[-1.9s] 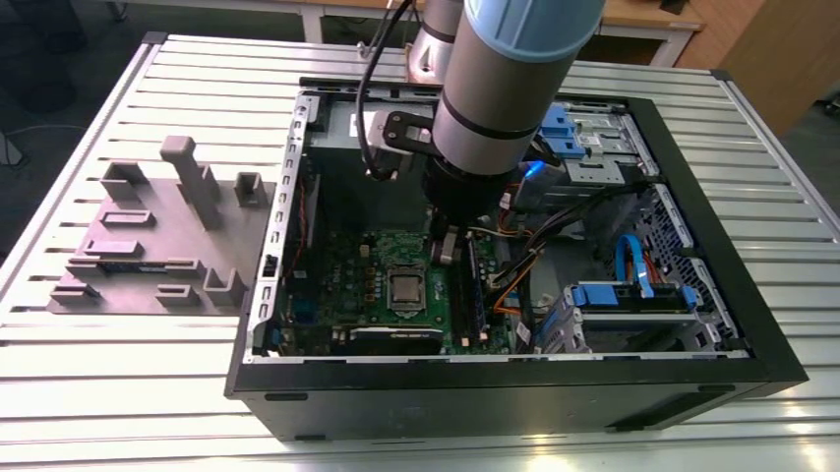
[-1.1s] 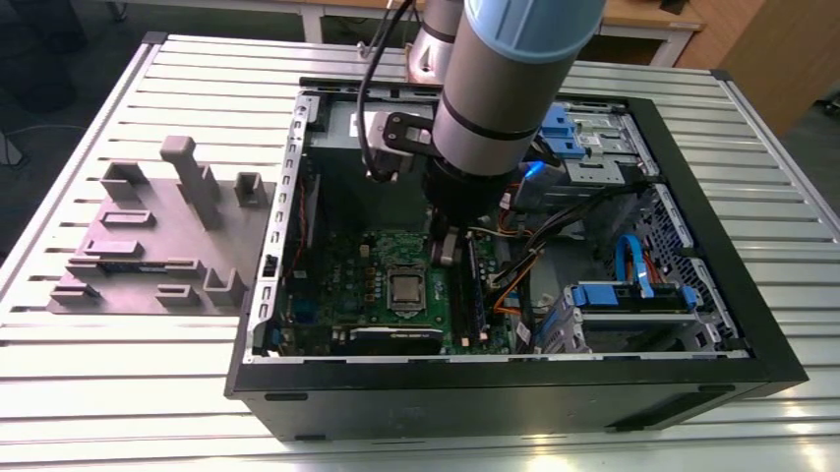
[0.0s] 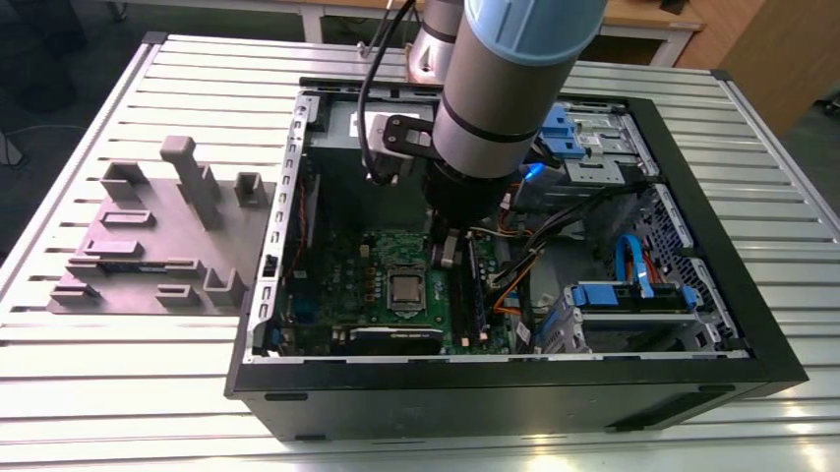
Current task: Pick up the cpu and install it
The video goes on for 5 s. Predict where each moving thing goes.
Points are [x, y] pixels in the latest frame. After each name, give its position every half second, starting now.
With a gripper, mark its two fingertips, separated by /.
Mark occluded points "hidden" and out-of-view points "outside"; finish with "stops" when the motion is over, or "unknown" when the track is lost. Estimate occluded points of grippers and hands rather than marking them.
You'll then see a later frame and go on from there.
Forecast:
gripper: [438, 260]/[438, 260] [438, 260]/[438, 260] [438, 260]/[438, 260] [438, 261]/[438, 261] [438, 264]/[438, 264] [438, 269]/[438, 269] [438, 276]/[438, 276] [437, 282]/[437, 282] [435, 288]/[435, 288] [434, 296]/[434, 297] [434, 298]/[434, 298]

